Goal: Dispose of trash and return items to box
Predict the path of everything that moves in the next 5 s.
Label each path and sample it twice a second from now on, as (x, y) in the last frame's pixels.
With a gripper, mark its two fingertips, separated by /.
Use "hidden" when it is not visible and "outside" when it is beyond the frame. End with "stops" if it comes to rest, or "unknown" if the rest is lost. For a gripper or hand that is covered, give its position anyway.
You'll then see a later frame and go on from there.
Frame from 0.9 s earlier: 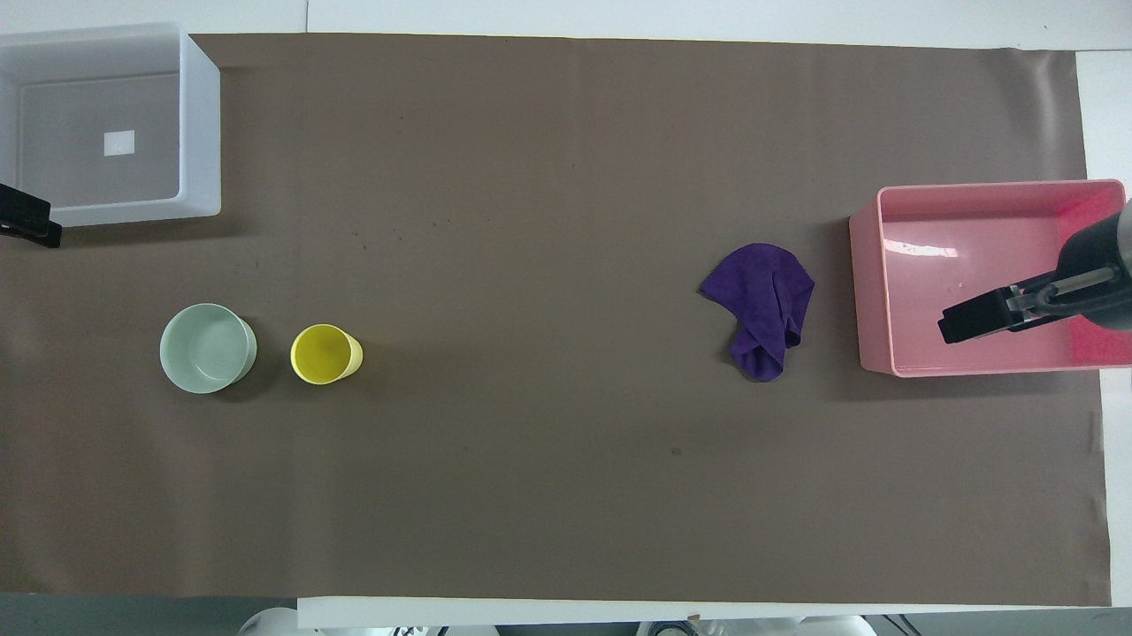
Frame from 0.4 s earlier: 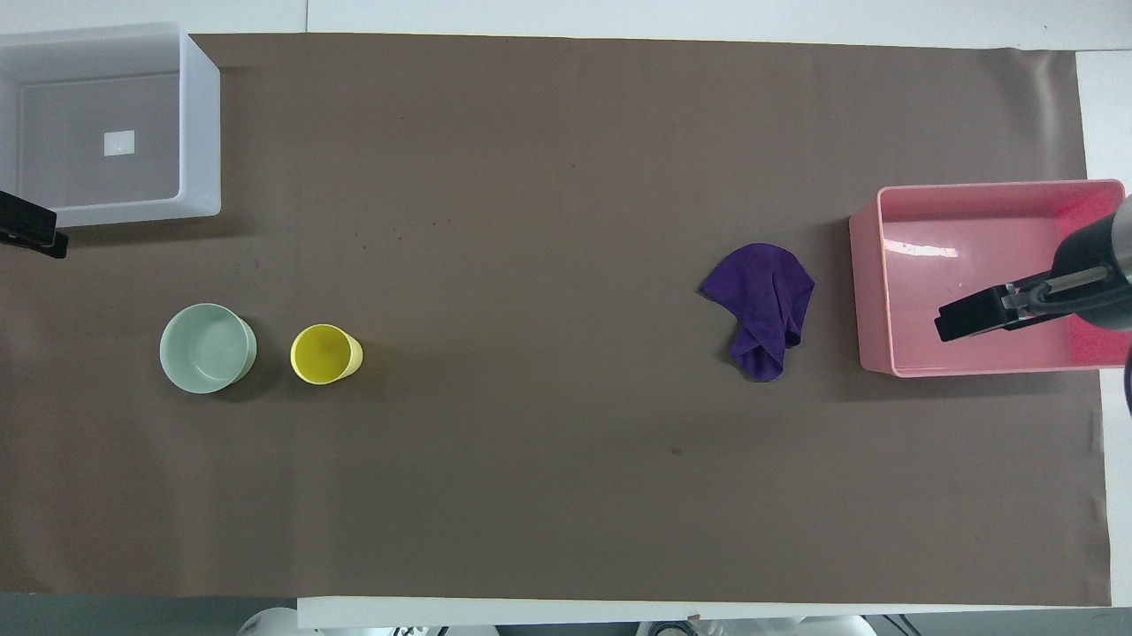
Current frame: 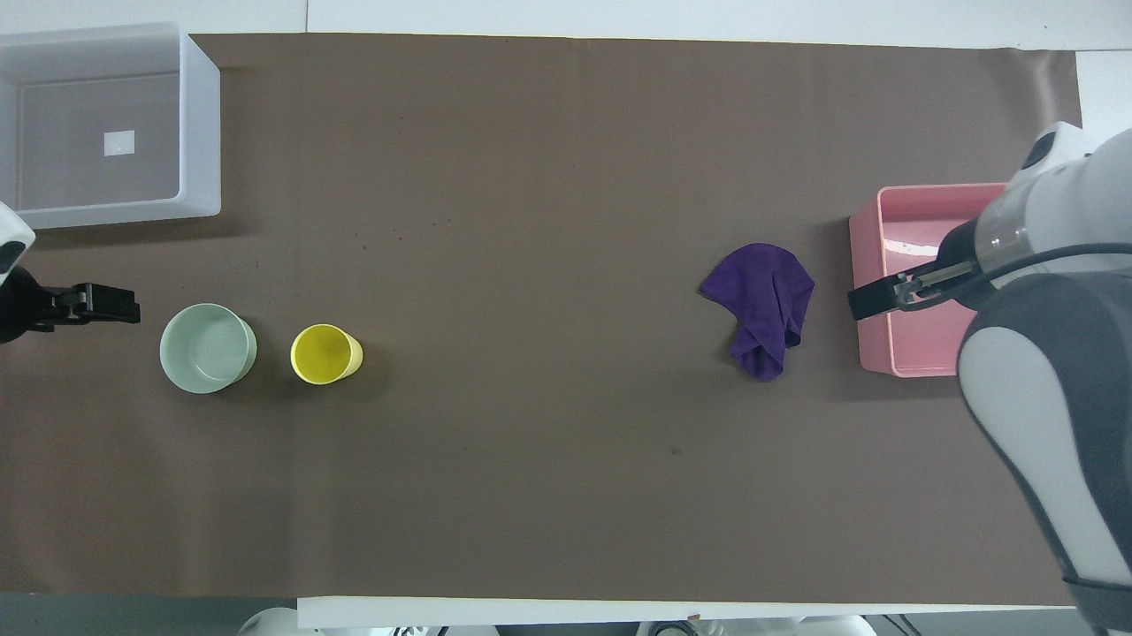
pale green bowl: (207, 348) (207, 348) (207, 348) (210, 361) (84, 296) (75, 154) (87, 108) (104, 119) stops
purple cloth: (761, 307) (761, 307) (761, 307) (759, 307) (803, 275) (924, 279) (970, 293) (946, 304) stops
robot's left gripper: (127, 311)/(45, 320) (192, 360)/(124, 370) (209, 361)/(160, 368) (182, 366)/(176, 367) (39, 310)/(32, 311) (12, 137)/(5, 139) (56, 124)/(51, 125) (78, 120)/(33, 135) (50, 121)/outside (261, 304)/(186, 322) (330, 354)/(266, 372)
robot's right gripper: (940, 287)/(861, 308) (821, 276)/(761, 295) (782, 289)/(743, 302) (766, 293)/(760, 295) (820, 259)/(812, 260) (957, 248)/(949, 249) (1004, 282)/(996, 282) (962, 298)/(955, 298) (983, 280)/(932, 288) (932, 249)/(864, 261) (936, 251)/(862, 265)

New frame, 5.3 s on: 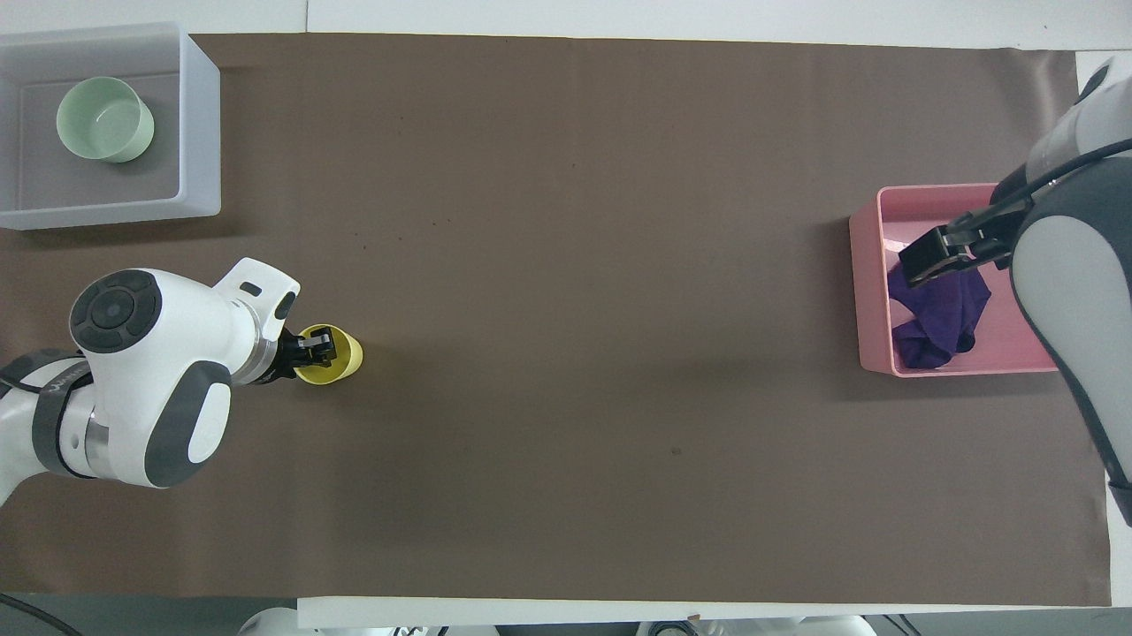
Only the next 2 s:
yellow cup: (325, 353) (293, 270) (123, 141) (84, 108) (96, 111)
robot's left gripper: (324, 357)/(289, 369) (270, 281)/(268, 282) (75, 153)/(73, 154) (62, 126)/(61, 127) (82, 86)/(34, 107)
robot's right gripper: (994, 260)/(911, 277) (1016, 300)/(927, 319) (1018, 302)/(929, 321) (1050, 307)/(954, 327) (1041, 311)/(945, 334)

